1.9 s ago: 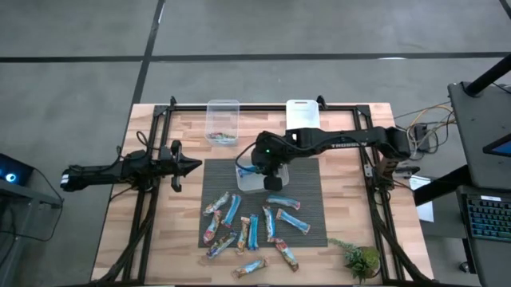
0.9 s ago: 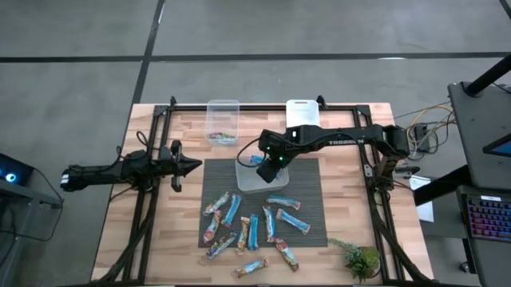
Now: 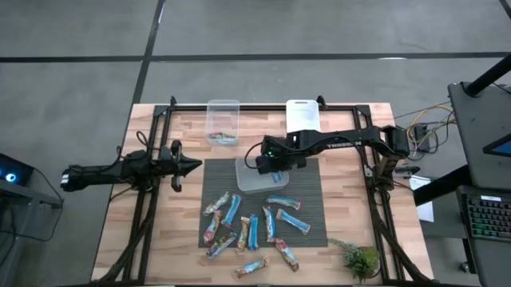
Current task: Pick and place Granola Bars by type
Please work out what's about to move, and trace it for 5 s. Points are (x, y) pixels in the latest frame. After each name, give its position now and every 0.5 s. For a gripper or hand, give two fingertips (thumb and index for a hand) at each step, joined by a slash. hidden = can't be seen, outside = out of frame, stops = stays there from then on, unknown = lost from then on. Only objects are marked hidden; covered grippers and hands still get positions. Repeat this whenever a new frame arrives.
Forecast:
robot's right gripper: (271, 170)/(273, 169) (272, 171)/(275, 170) (273, 171)/(275, 171) (270, 170)/(278, 170) (271, 169)/(276, 168) (274, 167)/(274, 167) (278, 188)/(278, 188) (285, 209)/(285, 209) (293, 210)/(293, 210) (305, 223)/(305, 223) (308, 225)/(308, 225)

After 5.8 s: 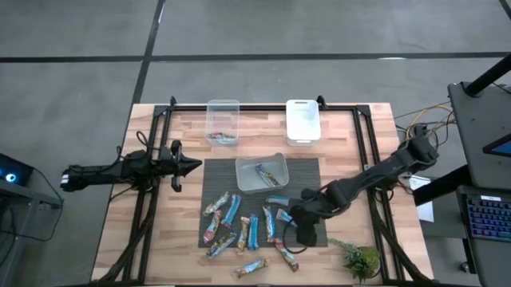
blue-wrapped granola bar: (293, 221) (293, 221) (293, 221) (293, 221) (293, 221) (293, 221) (294, 220) (297, 218) (294, 209) (294, 189) (297, 162)
robot's right gripper: (296, 230)/(297, 220) (293, 223)/(295, 214) (295, 227)/(296, 217) (295, 228)/(296, 218) (294, 228)/(296, 219) (294, 226)/(295, 222) (295, 225)/(295, 223) (298, 222)/(298, 220) (295, 214)/(296, 211) (294, 194)/(294, 192) (290, 169)/(290, 167)

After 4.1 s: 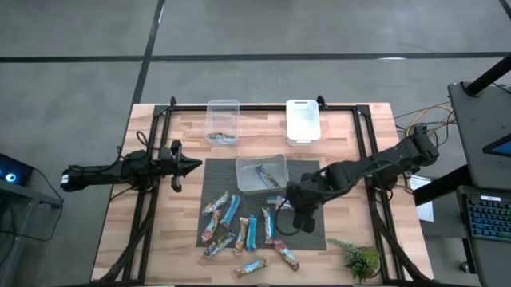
blue-wrapped granola bar: (294, 207) (295, 184) (298, 157) (301, 129) (308, 113) (308, 120) (306, 126) (305, 130) (304, 135) (303, 136) hidden
human hand: outside outside outside outside outside (323, 285)/(328, 280) (317, 284)/(321, 277) (314, 285)/(317, 278) (312, 285)/(317, 280) outside outside
robot's right gripper: (295, 212)/(296, 209) (293, 189)/(293, 187) (289, 164)/(290, 162) (295, 134)/(297, 132) (305, 119)/(306, 117) (308, 125)/(308, 123) (307, 128)/(307, 126) (307, 129)/(307, 127) (305, 133)/(305, 128) (301, 137)/(301, 132) (293, 163)/(293, 159)

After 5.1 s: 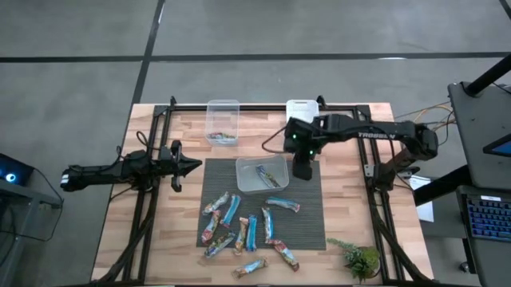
robot's right gripper: (292, 168)/(293, 163) (284, 186)/(284, 180) (290, 200)/(291, 195) (289, 199)/(290, 195) (294, 212)/(295, 205) (287, 212)/(288, 198) (285, 216)/(287, 203) (278, 214)/(281, 202) (287, 207)/(291, 195) (291, 208)/(295, 197) (289, 210)/(291, 198)

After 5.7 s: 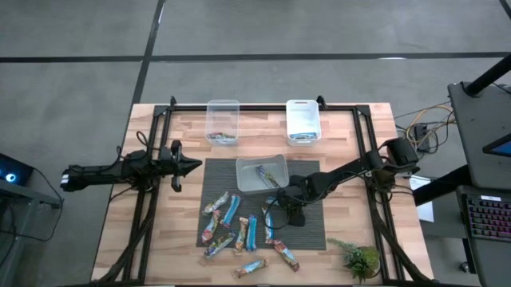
blue and red granola bar: (283, 204) (282, 204) (281, 204) (273, 194) (260, 178) (249, 161) (244, 136) (247, 110) (250, 90) (250, 77) (240, 73)
robot's right gripper: (287, 211)/(288, 200) (287, 209)/(287, 203) (287, 207)/(287, 205) (283, 207)/(283, 204) (265, 193)/(265, 190) (252, 166)/(252, 164) (242, 139)/(243, 137) (246, 117)/(247, 115) (248, 95)/(249, 93) (251, 85)/(252, 83) (242, 78)/(242, 76)

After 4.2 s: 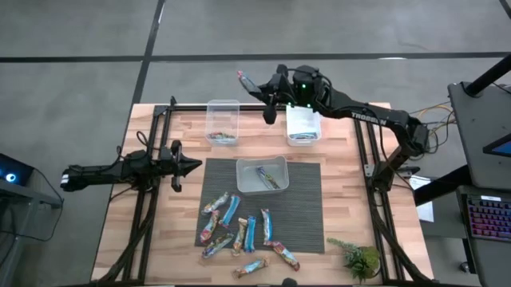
blue and red granola bar: (250, 84) (251, 73) (232, 73) (224, 86) (225, 100) (223, 110) (221, 118) stops
human hand: outside outside outside (263, 285)/(248, 277) (255, 283)/(238, 274) (251, 284)/(233, 276) stops
robot's right gripper: (251, 91)/(251, 89) (250, 81)/(251, 79) (236, 81)/(236, 79) (229, 93)/(230, 91) (229, 105)/(229, 103) (226, 117)/(226, 115) stops

